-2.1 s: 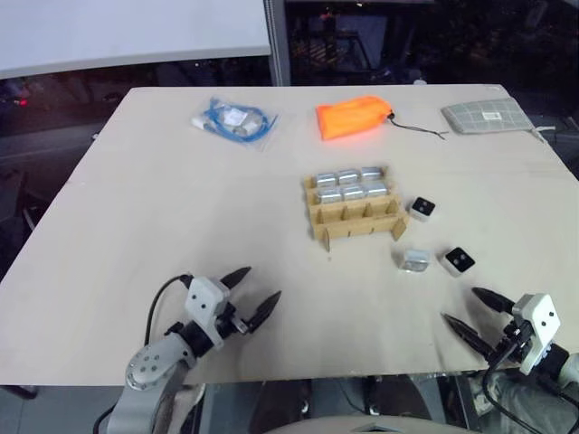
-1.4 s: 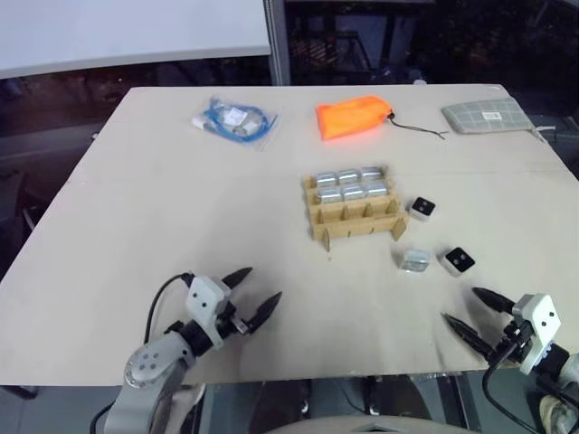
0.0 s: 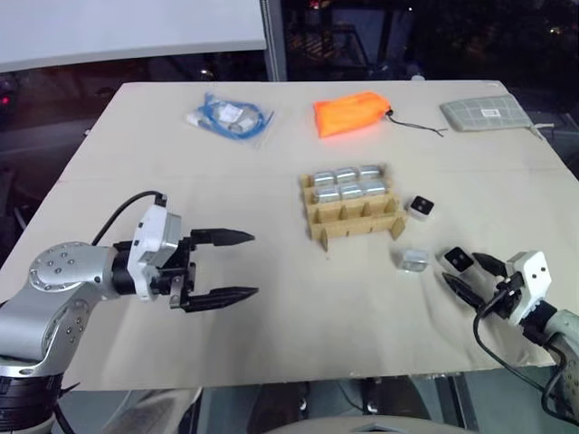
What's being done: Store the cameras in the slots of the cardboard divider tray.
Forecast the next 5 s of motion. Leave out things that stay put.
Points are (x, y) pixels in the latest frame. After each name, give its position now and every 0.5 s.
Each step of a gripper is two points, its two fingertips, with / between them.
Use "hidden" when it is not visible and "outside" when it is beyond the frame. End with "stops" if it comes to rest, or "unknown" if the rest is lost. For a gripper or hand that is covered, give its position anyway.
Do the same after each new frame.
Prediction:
small silver camera with black face: (457, 261) (456, 259) (443, 246) (381, 218) (331, 230) (326, 226) (316, 196) (322, 177) (322, 188) (328, 199) (331, 210)
left gripper: (255, 238)/(260, 289) (252, 238)/(257, 291) (261, 230)/(269, 279) (299, 213)/(315, 249) (324, 219)/(342, 248) (323, 218)/(334, 233) (316, 189)/(324, 203) (322, 168)/(325, 185) (324, 179)/(322, 194) (329, 191)/(326, 206) (333, 204)/(329, 216)
right gripper: (472, 253)/(442, 273) (464, 257)/(447, 268) (450, 243)/(435, 258) (388, 206)/(379, 237) (336, 212)/(333, 247) (344, 213)/(341, 252) (390, 209)/(371, 256) (448, 220)/(426, 266) (445, 215)/(419, 258) (443, 212)/(416, 255) (442, 217)/(414, 259)

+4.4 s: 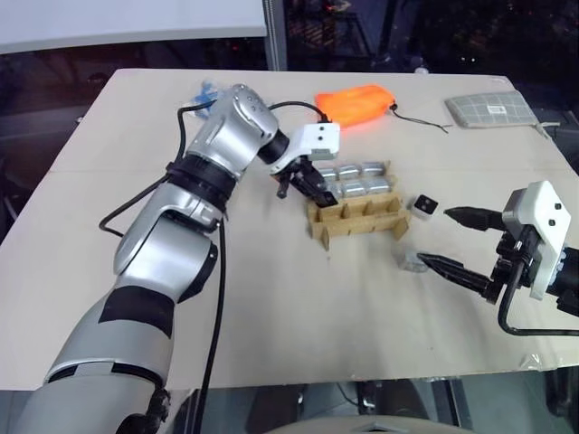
small silver camera with black face: (327, 196) (331, 210) (332, 210) (333, 210) (335, 211) (334, 211) (332, 212) (332, 212) (332, 212) (328, 212) (326, 212)
small silver camera: (415, 261) (415, 261) (416, 259) (416, 259) (416, 259) (415, 258) (413, 257) (413, 257) (412, 257) (377, 217) (354, 195)
small silver camera with black face: (423, 207) (423, 207) (423, 207) (423, 207) (423, 207) (422, 207) (419, 205) (419, 205) (419, 205) (415, 204) (412, 203)
left gripper: (328, 188)/(326, 203) (333, 203)/(328, 216) (334, 204)/(329, 217) (335, 200)/(330, 217) (336, 180)/(335, 209) (320, 174)/(323, 209) (267, 187)/(268, 230) (256, 204)/(259, 252) (259, 208)/(261, 257) (255, 212)/(258, 261) (251, 217)/(257, 266)
right gripper: (443, 212)/(416, 254) (442, 215)/(414, 258) (443, 222)/(414, 263) (445, 222)/(416, 263) (446, 218)/(417, 261) (442, 222)/(417, 263) (433, 235)/(418, 271) (418, 234)/(410, 267) (415, 247)/(412, 260) (380, 207)/(375, 223) (358, 181)/(352, 201)

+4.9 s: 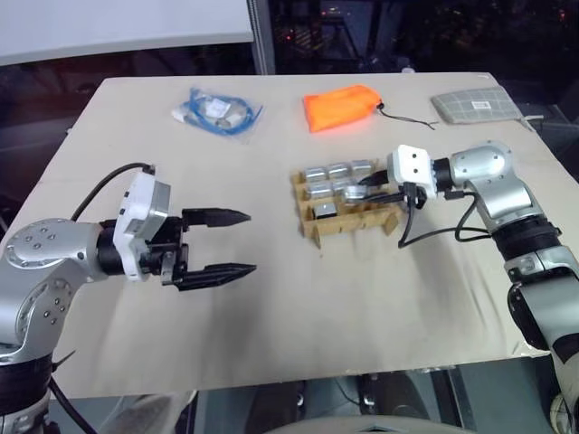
small silver camera: (355, 193) (353, 199) (351, 205) (349, 207) (349, 207) (349, 207) (349, 207) (349, 207) (349, 207) (356, 207) (357, 207)
small silver camera with black face: (412, 203) (412, 203) (413, 203) (412, 202) (413, 202) (427, 192) (363, 188) (332, 189) (329, 188) (359, 184) (383, 188)
left gripper: (252, 218)/(257, 267) (249, 216)/(255, 265) (247, 214)/(254, 263) (255, 209)/(259, 259) (260, 207)/(261, 256) (260, 197)/(269, 237) (303, 184)/(315, 210) (322, 182)/(334, 207) (325, 182)/(336, 197) (356, 177)/(365, 192) (381, 181)/(388, 196)
right gripper: (357, 183)/(351, 201) (359, 175)/(358, 204) (361, 167)/(365, 208) (398, 178)/(390, 211) (418, 191)/(404, 212) (428, 183)/(416, 201) (359, 172)/(353, 205) (327, 171)/(324, 208) (324, 168)/(321, 205) (388, 190)/(373, 235) (435, 215)/(414, 262)

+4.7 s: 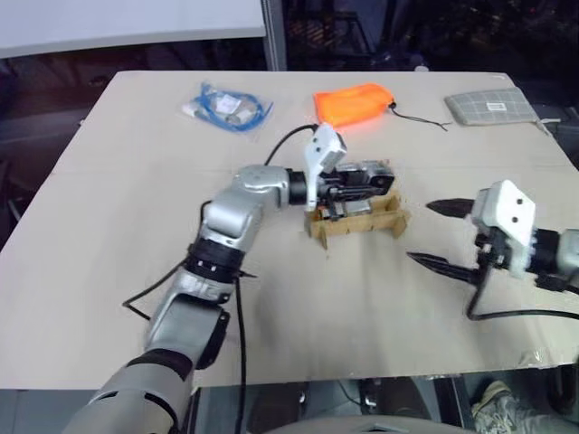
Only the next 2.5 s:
small silver camera with black face: (380, 182) (385, 192) (391, 200) (394, 198) (386, 201) (380, 205)
left gripper: (376, 175)/(385, 191) (384, 185)/(390, 200) (391, 192)/(394, 207) (392, 191)/(396, 205) (383, 180)/(390, 203) (318, 182)/(329, 210)
right gripper: (425, 205)/(405, 252) (442, 221)/(419, 268) (455, 232)/(430, 280) (455, 227)/(429, 275) (455, 228)/(429, 276) (460, 229)/(435, 274)

